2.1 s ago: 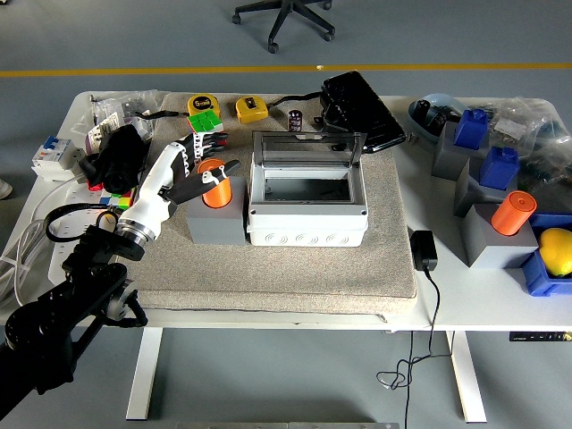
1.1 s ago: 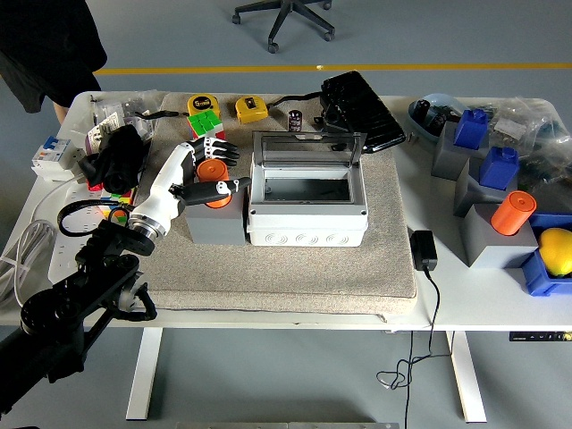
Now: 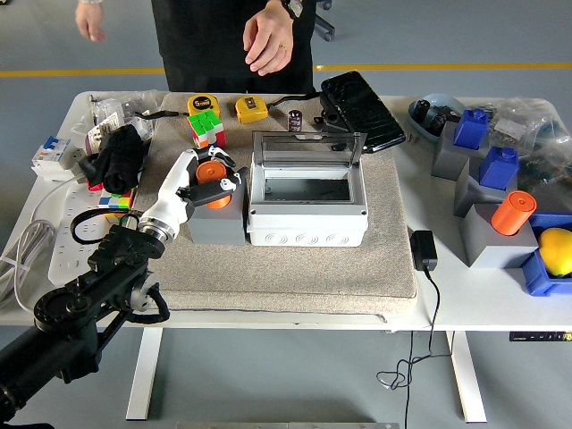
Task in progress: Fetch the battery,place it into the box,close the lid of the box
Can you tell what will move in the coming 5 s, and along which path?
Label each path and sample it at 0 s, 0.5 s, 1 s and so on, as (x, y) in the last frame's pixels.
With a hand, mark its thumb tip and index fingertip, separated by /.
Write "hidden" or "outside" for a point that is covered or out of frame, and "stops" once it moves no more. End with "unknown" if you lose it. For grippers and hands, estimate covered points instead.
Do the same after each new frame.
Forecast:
orange cylindrical battery: (214, 185) (218, 186) (237, 167) (298, 188) (313, 182) (310, 175) (301, 171) (299, 175) (297, 188) (301, 189) (304, 189)
white and black robot hand: (246, 169)/(235, 164) (248, 162)/(230, 170) (265, 157)/(254, 155) (344, 201)/(324, 192) (350, 196)/(339, 183) (340, 188)/(332, 176) (329, 184)/(322, 176) (331, 184)/(326, 173) (338, 190)/(333, 169) (401, 175)/(383, 144) (388, 153)/(370, 115)
human hand with bracelet on the left: (98, 38)/(102, 41) (149, 29)/(155, 31) (137, 44)/(141, 47) (141, 48)/(146, 52) (141, 50)/(145, 53) (140, 50)/(145, 54) stops
human hand with watch on the right: (247, 49)/(248, 63) (282, 110)/(292, 130) (289, 131)/(302, 153) stops

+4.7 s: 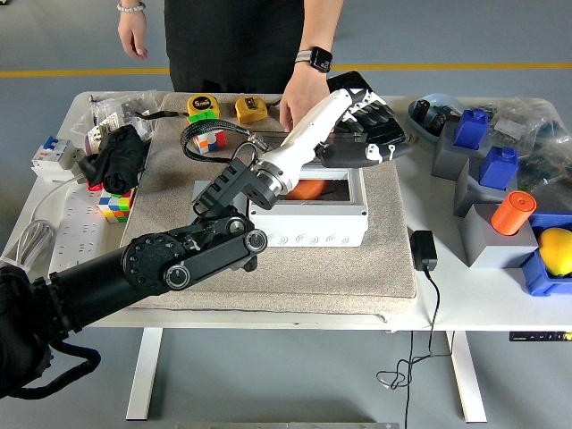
tinted transparent box lid: (308, 149) (308, 149) (309, 157) (310, 181) (310, 186) stops
white and black robot hand: (412, 147)/(392, 113) (373, 156)/(355, 117) (364, 177)/(346, 140) (372, 211)/(354, 171) (384, 184)/(369, 153) (277, 83)/(272, 80) (189, 75)/(197, 86) (157, 65)/(168, 79) (147, 66)/(158, 79) (146, 70)/(158, 83) (148, 74)/(160, 87)
human hand with bracelet on the left: (140, 54)/(145, 58) (141, 54)/(146, 58) (143, 54)/(147, 58) (144, 54)/(149, 58) (156, 31)/(161, 36) outside outside outside outside outside outside
human hand with watch on the right: (286, 131)/(299, 151) (285, 129)/(299, 151) (286, 129)/(298, 152) (287, 129)/(298, 156) (284, 133)/(298, 147) (69, 25)/(71, 47) outside outside outside outside outside

